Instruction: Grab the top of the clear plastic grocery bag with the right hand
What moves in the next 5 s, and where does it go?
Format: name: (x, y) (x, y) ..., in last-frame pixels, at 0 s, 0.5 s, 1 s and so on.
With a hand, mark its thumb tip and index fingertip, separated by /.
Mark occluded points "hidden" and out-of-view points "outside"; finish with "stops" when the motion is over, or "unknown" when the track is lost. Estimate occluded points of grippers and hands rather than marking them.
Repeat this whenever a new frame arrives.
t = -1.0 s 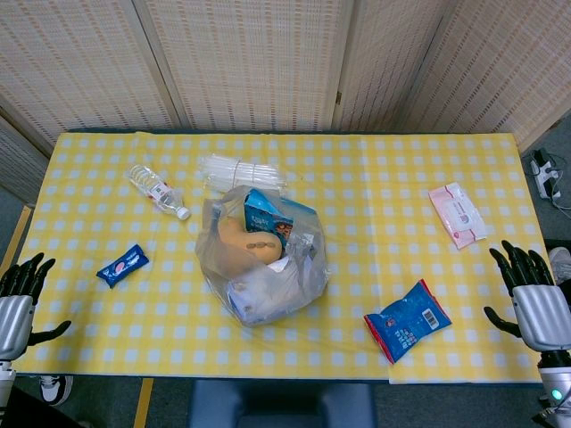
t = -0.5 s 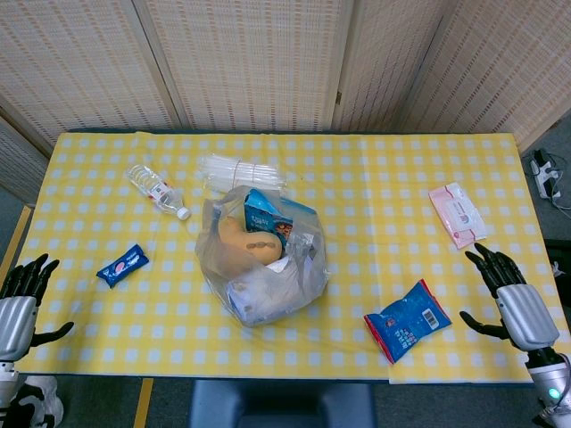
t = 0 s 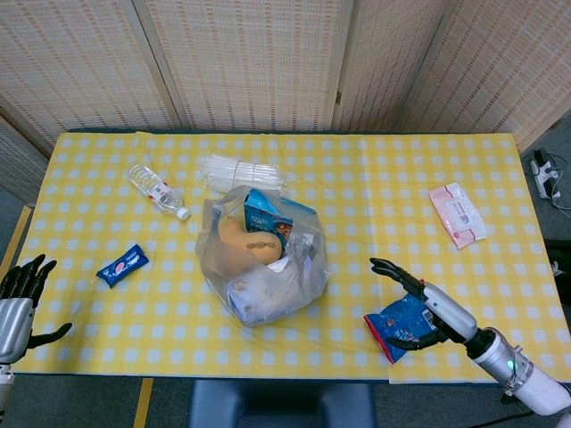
left robot hand: (71, 324)/(56, 261) (65, 325)/(48, 262) (62, 325)/(43, 263) (58, 325)/(37, 262) (52, 327)/(29, 264) (46, 329)/(19, 265) (44, 331)/(16, 266) (42, 332)/(12, 267) (37, 334)/(7, 269) stops
right robot hand: (386, 340)/(371, 268) (352, 324)/(332, 251) (341, 324)/(317, 252) (323, 316)/(305, 250) (288, 296)/(262, 231) (261, 284)/(240, 224) (255, 291)/(233, 228) (241, 291)/(220, 229) (216, 285)/(198, 223) (209, 257)/(200, 220) (219, 218)/(227, 236)

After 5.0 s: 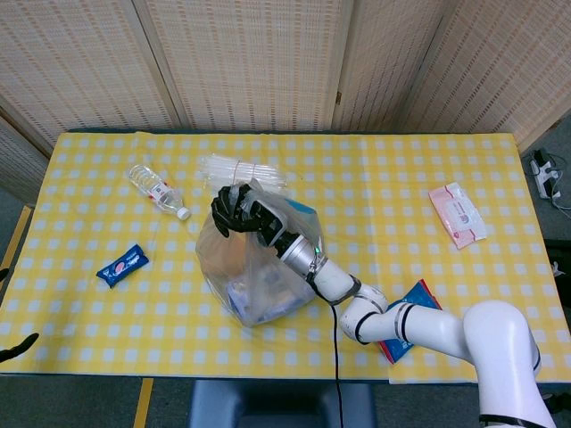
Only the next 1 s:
clear plastic bag of groceries: (260, 255) (260, 251) (251, 232)
left robot hand: (38, 334)/(8, 269) (42, 335)/(14, 271) (46, 336)/(20, 272)
right robot hand: (219, 218)/(227, 236) (223, 195)/(239, 226) (203, 174)/(227, 210)

